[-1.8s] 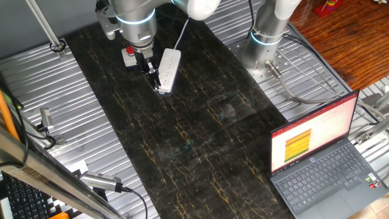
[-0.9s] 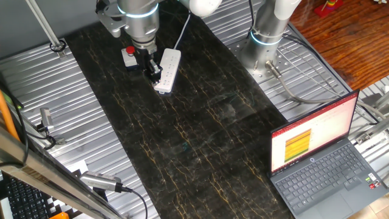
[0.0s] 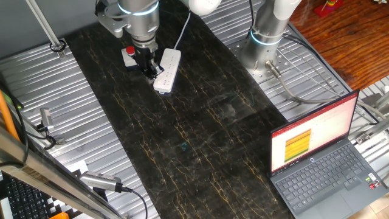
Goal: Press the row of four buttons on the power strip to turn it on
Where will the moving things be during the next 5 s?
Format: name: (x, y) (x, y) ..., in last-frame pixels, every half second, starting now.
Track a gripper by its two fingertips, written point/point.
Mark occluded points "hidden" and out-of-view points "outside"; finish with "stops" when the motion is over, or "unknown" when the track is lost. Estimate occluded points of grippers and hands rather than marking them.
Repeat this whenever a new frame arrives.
gripper: (150, 81)/(150, 81) (150, 81)/(150, 81) (150, 74)/(150, 74) (155, 59)/(155, 59) (156, 56)/(156, 56) (156, 55)/(156, 55) (155, 56)/(155, 56) (155, 55)/(155, 55) (157, 52)/(154, 50) (162, 52)/(154, 49) (166, 53)/(157, 50)

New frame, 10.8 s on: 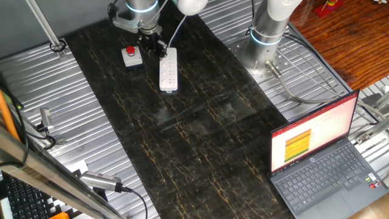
gripper: (160, 59)/(152, 56) (160, 61)/(152, 58) (162, 63)/(154, 60) (163, 64)/(155, 61) (162, 63)/(154, 61) (163, 64)/(155, 61) (161, 68)/(153, 65) stops

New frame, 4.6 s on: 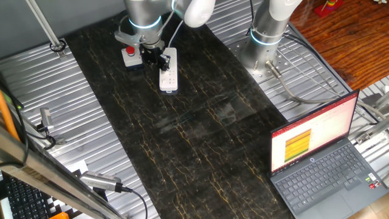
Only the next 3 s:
gripper: (163, 72)/(155, 68) (162, 72)/(154, 68) (162, 76)/(154, 73) (162, 78)/(154, 75) (163, 79)/(155, 76) (162, 80)/(154, 76) (161, 70)/(153, 66)

